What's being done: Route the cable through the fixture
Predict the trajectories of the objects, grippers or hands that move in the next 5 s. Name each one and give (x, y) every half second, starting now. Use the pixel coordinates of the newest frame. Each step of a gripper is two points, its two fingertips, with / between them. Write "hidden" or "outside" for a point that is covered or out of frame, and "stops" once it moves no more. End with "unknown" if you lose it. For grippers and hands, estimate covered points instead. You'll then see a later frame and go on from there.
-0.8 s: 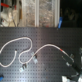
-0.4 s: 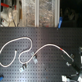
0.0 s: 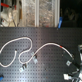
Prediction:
white cable with red band: (33, 52) (33, 51) (32, 50) (32, 50) (32, 50) (32, 50) (32, 50) (32, 49) (31, 49) (31, 48) (31, 48)
robot's right gripper: (75, 65)/(76, 64) (74, 61)/(75, 60) (73, 58)/(73, 57) (72, 59)/(72, 58) (71, 57)/(72, 57) (71, 57)/(72, 56) (70, 57)/(70, 57) (68, 56)/(69, 56) (67, 56)/(67, 56) (65, 56)/(66, 55) (65, 55)/(65, 55)

